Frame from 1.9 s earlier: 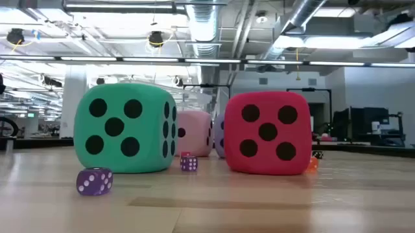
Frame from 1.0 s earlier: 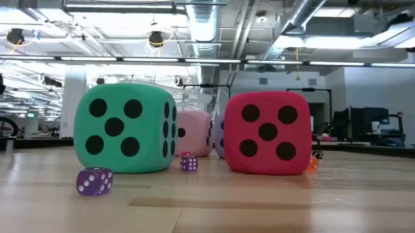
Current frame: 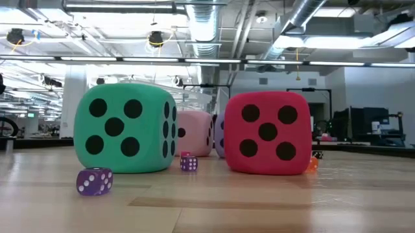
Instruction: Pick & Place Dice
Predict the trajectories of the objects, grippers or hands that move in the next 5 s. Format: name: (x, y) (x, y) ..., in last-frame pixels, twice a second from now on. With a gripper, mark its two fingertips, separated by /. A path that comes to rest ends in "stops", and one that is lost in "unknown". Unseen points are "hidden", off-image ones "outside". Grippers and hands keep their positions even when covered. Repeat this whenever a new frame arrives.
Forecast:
robot's left gripper: outside outside outside outside outside outside outside outside outside outside (120, 11)/(120, 11)
robot's right gripper: outside outside outside outside outside outside outside outside outside outside (318, 0)/(317, 2)

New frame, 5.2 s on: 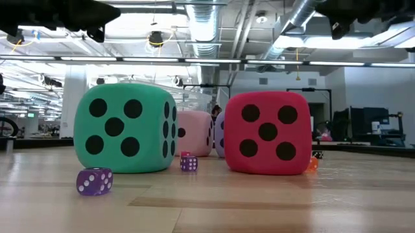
robot's left gripper: (120, 13)/(120, 13) (124, 24)/(124, 24) (137, 18)/(137, 18) (138, 0)/(138, 0) (139, 4)/(139, 4) (139, 2)/(139, 2) (152, 43)/(152, 43) (146, 27)/(146, 27) (146, 37)/(146, 37) stops
robot's right gripper: (317, 12)/(316, 13) (312, 36)/(311, 37) (312, 36)/(311, 37) (312, 36)/(311, 37) (310, 37)/(309, 38) (302, 31)/(302, 31) (292, 57)/(292, 57) (291, 62)/(291, 62) (291, 62)/(291, 62) (292, 63)/(292, 63) (294, 77)/(294, 77)

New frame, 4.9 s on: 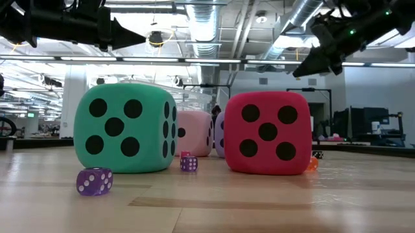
robot's left gripper: (146, 39)/(146, 39) (145, 48)/(145, 48) (139, 48)/(139, 48) (125, 42)/(125, 42) (121, 46)/(121, 46) (121, 46)/(121, 45) (122, 42)/(122, 42) (122, 42)/(122, 42) (122, 42)/(122, 42) (122, 43)/(122, 43) (125, 48)/(125, 48)
robot's right gripper: (294, 76)/(294, 76) (286, 73)/(286, 73) (276, 73)/(276, 73) (275, 73)/(275, 73) (281, 79)/(281, 79) (296, 90)/(296, 90) (298, 102)/(298, 102) (306, 119)/(306, 119) (309, 134)/(317, 135) (307, 136)/(317, 136) (312, 156)/(321, 154)

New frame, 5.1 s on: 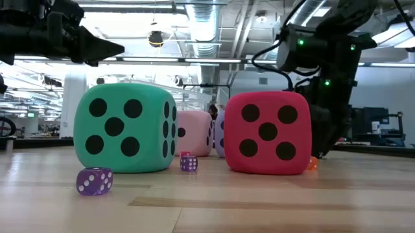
robot's right gripper: (312, 158)/(321, 156) (313, 158)/(317, 156) (313, 155)/(316, 155) (269, 108)/(271, 109) (215, 64)/(217, 66) (189, 71)/(192, 72) (189, 76)/(193, 78) (187, 76)/(195, 80) (191, 81)/(200, 87) (191, 54)/(197, 59) (210, 46)/(214, 50)

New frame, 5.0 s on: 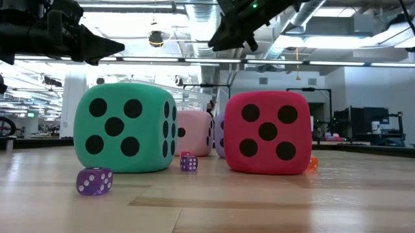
robot's right gripper: (210, 46)/(214, 50) (240, 77)/(243, 79) (280, 86)/(283, 87) (339, 100)/(341, 98) (367, 108)/(371, 108) (398, 118)/(401, 117) (403, 125)/(403, 123) (409, 135)/(411, 134) (404, 137)/(407, 135) (410, 139)/(410, 139) outside

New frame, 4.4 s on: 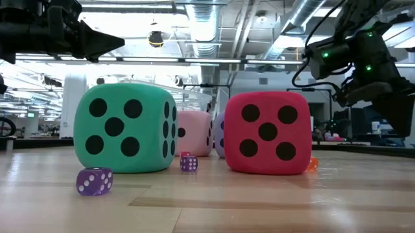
robot's right gripper: (407, 137)/(407, 137) outside outside (403, 156)/(403, 156) outside outside outside outside outside (376, 138)/(376, 138) (372, 130)/(372, 130)

